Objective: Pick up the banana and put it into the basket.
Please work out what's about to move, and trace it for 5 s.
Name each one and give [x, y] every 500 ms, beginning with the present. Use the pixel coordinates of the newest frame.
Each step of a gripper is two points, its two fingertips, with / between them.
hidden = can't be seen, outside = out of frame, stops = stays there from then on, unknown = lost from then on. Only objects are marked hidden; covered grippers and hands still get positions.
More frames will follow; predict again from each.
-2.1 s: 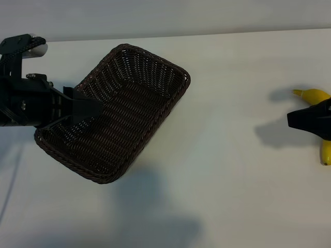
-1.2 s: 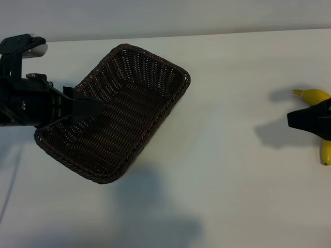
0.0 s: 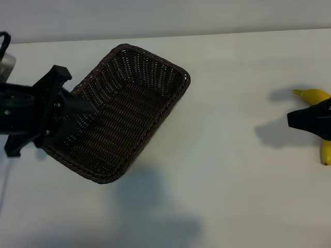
dark brown wicker basket: [114, 113] [114, 113] [114, 113] [114, 113] [114, 113] [115, 111] [117, 109] [125, 109] [136, 110] [147, 111] [158, 113]
robot's left gripper: [76, 124]/[90, 105] [52, 164]/[68, 143] [42, 175]/[60, 155] [51, 169]/[68, 150] [59, 166]/[75, 148] [68, 163]/[79, 150] [71, 159]/[76, 153] [70, 155]/[75, 149] [72, 149]/[77, 143] [79, 117]/[86, 114] [90, 106]/[96, 105]

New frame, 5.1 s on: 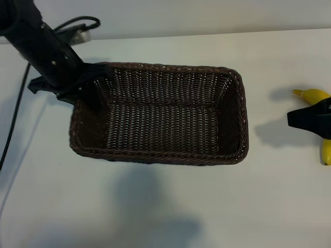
dark brown wicker basket: [160, 114] [176, 119] [191, 125] [200, 128] stops
robot's left gripper: [92, 108]/[99, 107] [126, 122]/[132, 121] [135, 123]/[141, 123] [130, 123]/[148, 120] [104, 100]/[125, 100] [11, 72]/[38, 77] outside outside outside outside outside

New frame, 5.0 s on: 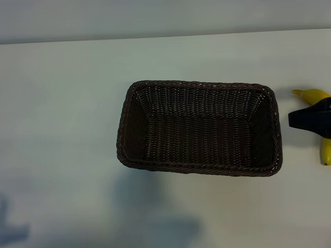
yellow banana: [323, 121] [323, 121] [323, 121] [323, 121] [323, 121] [323, 121] [324, 121] [327, 111] [330, 89] [300, 85] [242, 92]
robot's right gripper: [294, 121]/[313, 118] [304, 97]/[326, 97] [308, 87]/[330, 89] outside [329, 111]/outside [324, 120]/outside [322, 126]/outside [327, 124]/outside outside [307, 95]/[326, 94] [224, 91]/[239, 83]

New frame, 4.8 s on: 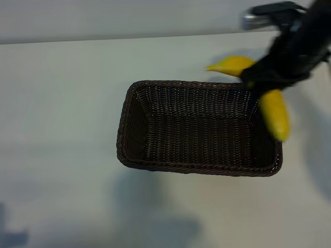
yellow banana: [257, 90] [220, 94] [215, 101] [207, 111] [203, 117] [203, 132] stops
robot's right gripper: [254, 95]/[271, 89] [221, 99]/[233, 87] [213, 108]/[224, 96] [207, 116]/[218, 105] [203, 121]/[216, 107] [203, 110]/[219, 95] [217, 87]/[238, 76] [289, 63]/[313, 58] outside outside outside

